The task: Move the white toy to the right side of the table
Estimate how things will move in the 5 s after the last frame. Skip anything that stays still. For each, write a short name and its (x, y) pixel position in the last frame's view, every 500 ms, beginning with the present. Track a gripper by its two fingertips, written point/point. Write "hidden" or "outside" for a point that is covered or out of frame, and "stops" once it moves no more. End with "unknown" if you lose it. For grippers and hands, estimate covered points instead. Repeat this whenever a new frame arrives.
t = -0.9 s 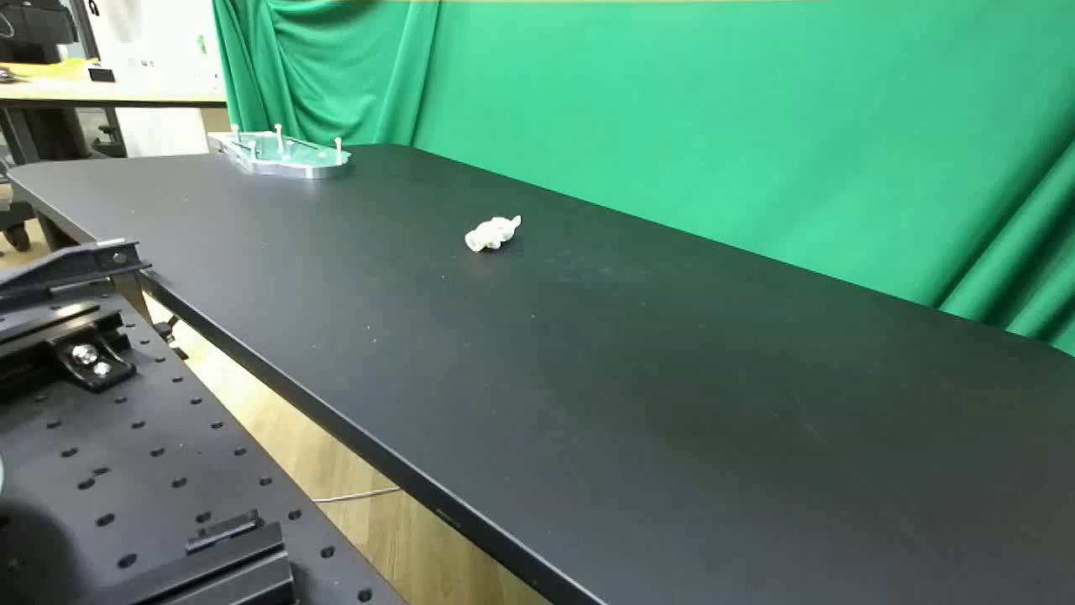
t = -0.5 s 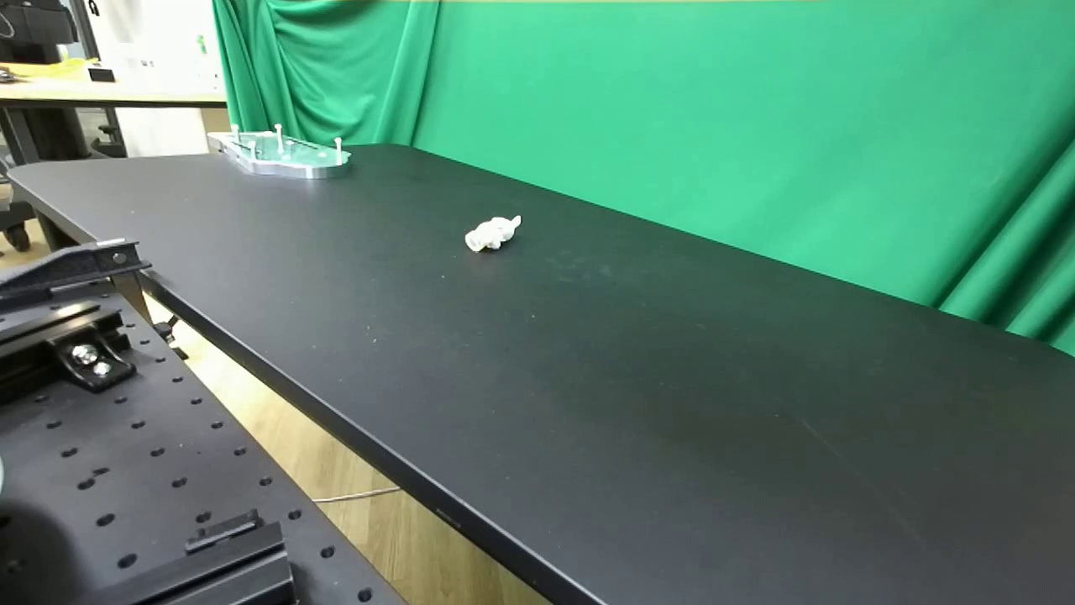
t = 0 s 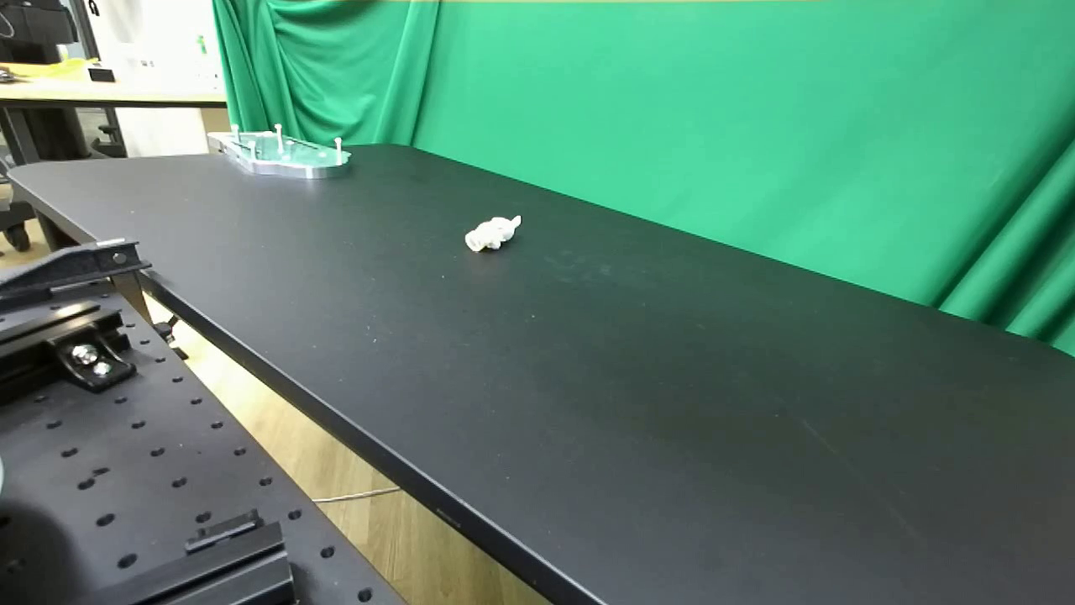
white toy figurine: (492, 234) (492, 234) (492, 234) (492, 234) (492, 234) (492, 234) (494, 234) (503, 231) (527, 226) (563, 239) (599, 253)
black two-finger gripper: outside (628, 7)/(786, 10) (575, 85)/(694, 95) (517, 168)/(596, 185) (488, 194)/(555, 213) (467, 204)/(529, 224) (469, 229)/(520, 245) (489, 242)/(515, 249) (515, 236)/(539, 243) (550, 251)/(576, 259) (586, 266)/(613, 274)

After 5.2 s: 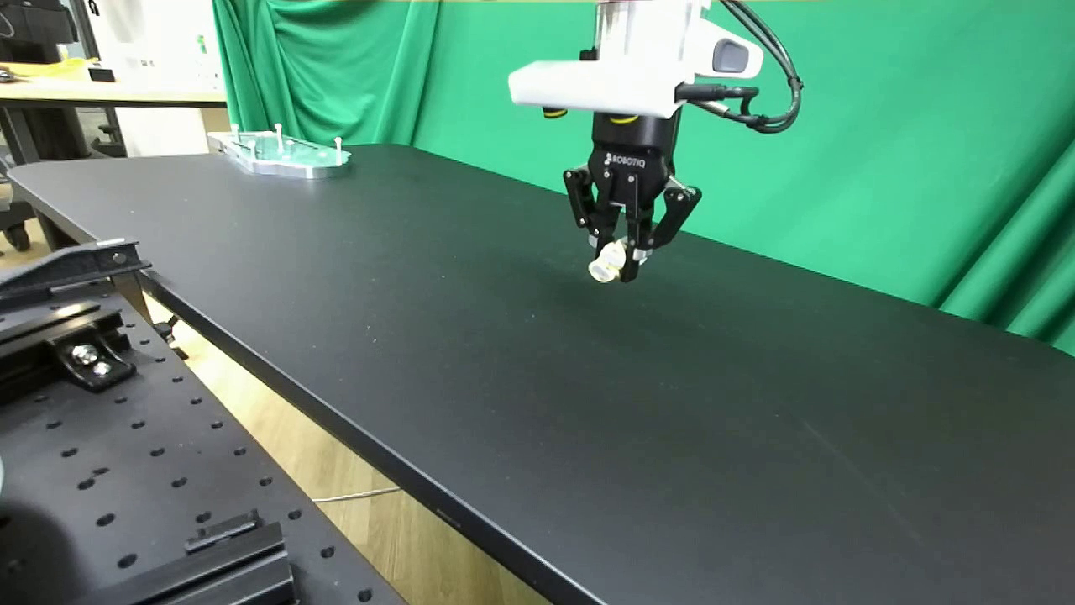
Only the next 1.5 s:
white toy figurine: (613, 259) (615, 292) (615, 302) (615, 311)
black two-finger gripper: (600, 272)/(628, 281) (600, 305)/(630, 317) (600, 275)/(656, 293) (601, 242)/(682, 267)

